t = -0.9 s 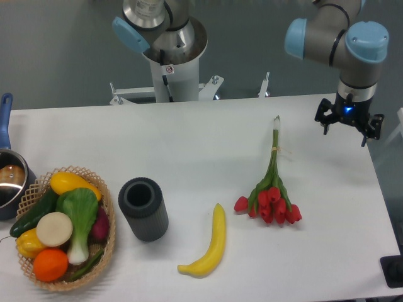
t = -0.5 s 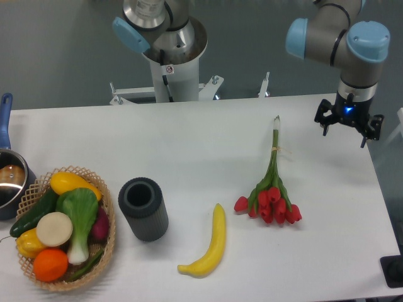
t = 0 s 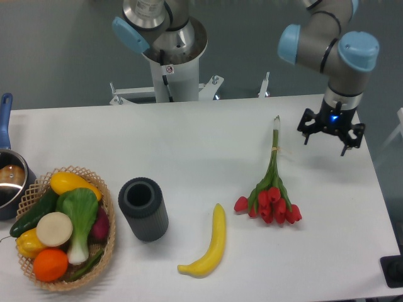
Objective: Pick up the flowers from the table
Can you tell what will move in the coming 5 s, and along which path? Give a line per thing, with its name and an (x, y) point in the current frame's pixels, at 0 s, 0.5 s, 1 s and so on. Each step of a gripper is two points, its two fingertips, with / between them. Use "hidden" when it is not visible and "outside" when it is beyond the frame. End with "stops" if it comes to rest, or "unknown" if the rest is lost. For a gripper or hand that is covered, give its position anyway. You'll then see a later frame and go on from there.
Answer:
red tulip bouquet: (270, 187) (270, 187) (270, 187) (270, 187) (270, 187) (270, 187) (268, 187) (261, 188) (263, 190) (266, 189) (268, 188)
gripper: (345, 152)/(311, 142) (313, 159)/(282, 150) (292, 170)/(263, 159) (284, 165)/(256, 153) (287, 158)/(259, 146) (282, 160)/(260, 150) (275, 159)/(264, 154) (277, 160)/(269, 156) (281, 158)/(272, 155) (283, 155)/(275, 152) (284, 152)/(277, 149)

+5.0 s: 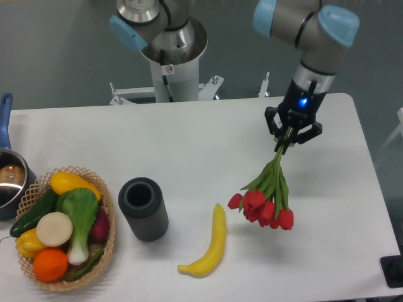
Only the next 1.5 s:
red tulip bouquet: (268, 188) (271, 169) (252, 107) (241, 72)
gripper: (284, 152)/(277, 149) (287, 138)/(278, 135) (258, 108)/(248, 101) (247, 104)/(238, 96)

